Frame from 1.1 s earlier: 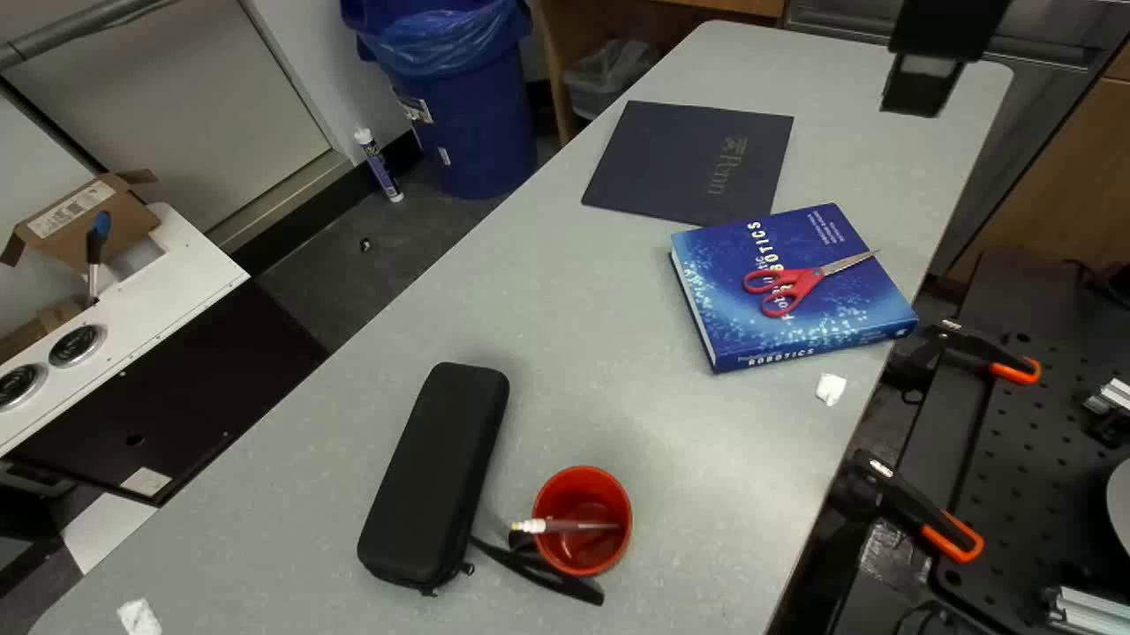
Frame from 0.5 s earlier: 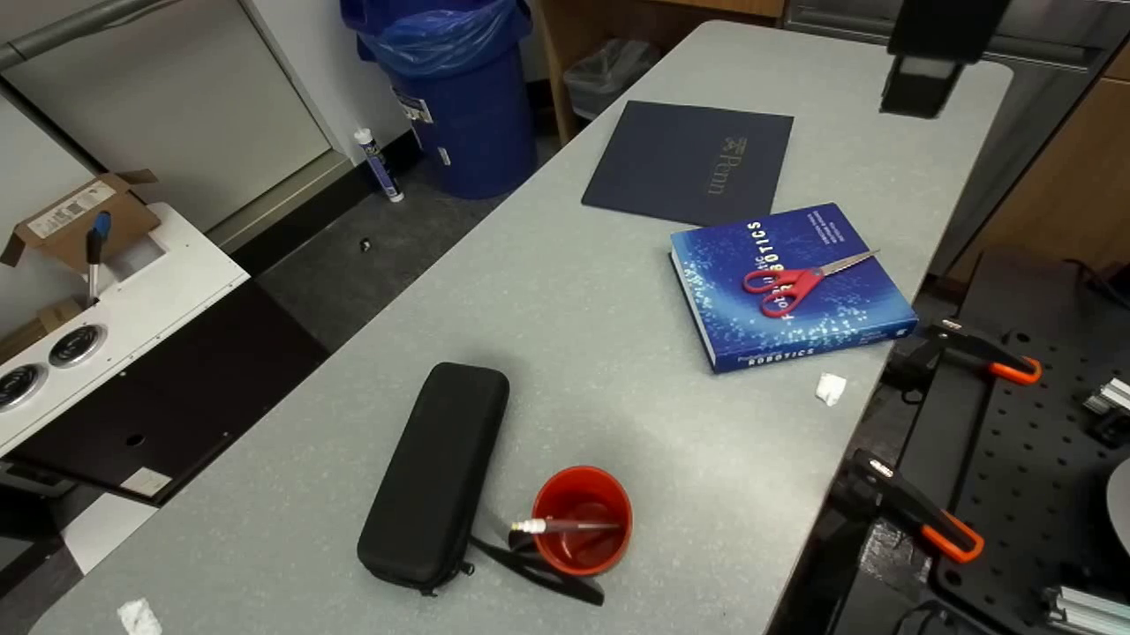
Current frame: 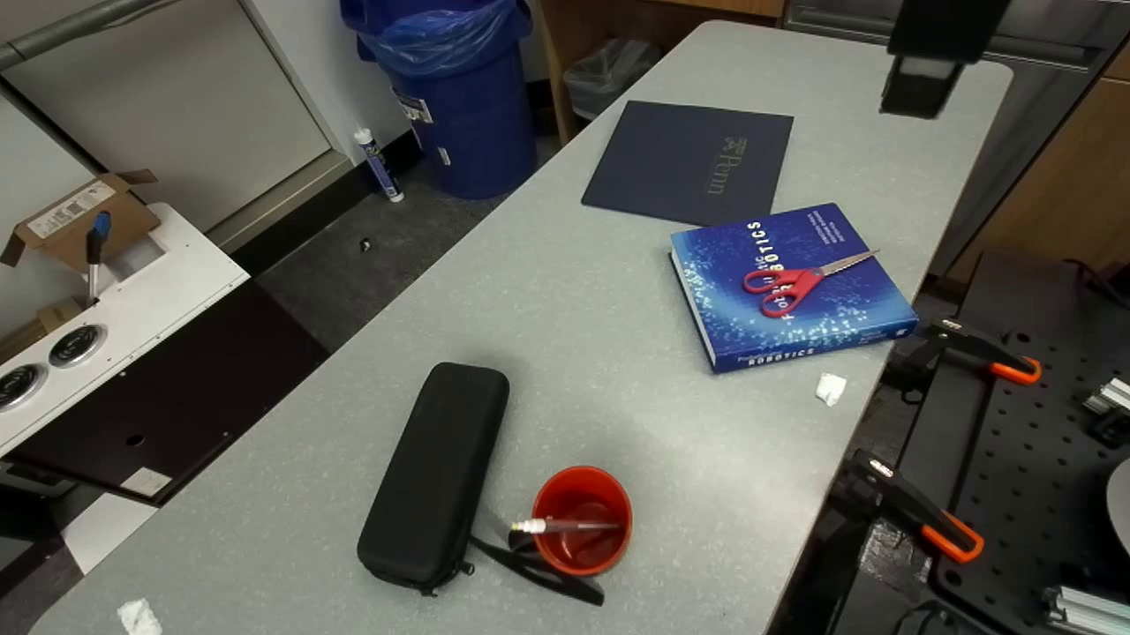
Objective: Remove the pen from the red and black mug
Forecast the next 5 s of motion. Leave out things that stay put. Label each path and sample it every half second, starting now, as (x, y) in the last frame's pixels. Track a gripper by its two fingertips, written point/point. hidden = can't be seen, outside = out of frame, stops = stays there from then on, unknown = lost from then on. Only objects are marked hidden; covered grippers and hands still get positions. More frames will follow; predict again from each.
black robot gripper: (930, 62)/(908, 115) (804, 153)/(794, 191) (667, 284)/(677, 306) (610, 354)/(630, 367) (574, 432)/(603, 431) (512, 508)/(551, 496) (516, 515)/(554, 503) (507, 556)/(551, 534) (493, 580)/(531, 552) (484, 588)/(526, 558) (487, 591)/(526, 564)

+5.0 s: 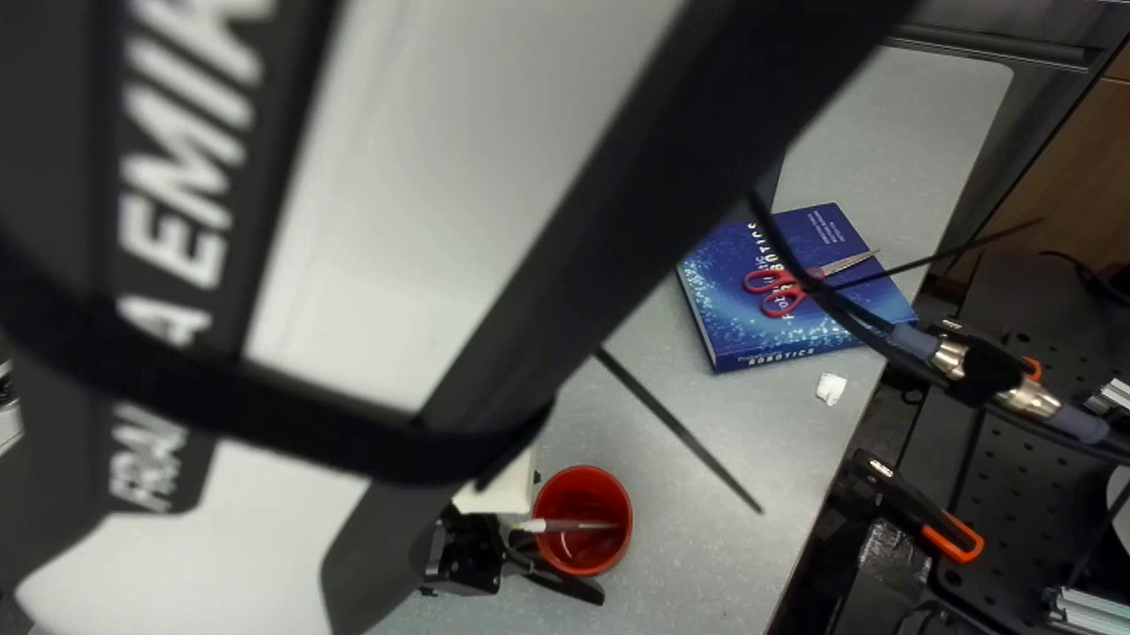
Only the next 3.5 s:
silver pen: (567, 526) (565, 536) (562, 516) (559, 489) (637, 435) (694, 412) (682, 408) (668, 410)
red and black mug: (579, 522) (581, 531) (579, 540) (578, 549) stops
black robot gripper: (487, 591)/(526, 564) (520, 544)/(531, 528) (524, 508)/(530, 494) (521, 476)/(528, 462) (595, 413)/(602, 398) (655, 394)/(662, 378) (638, 392)/(647, 377) (620, 397)/(639, 369)

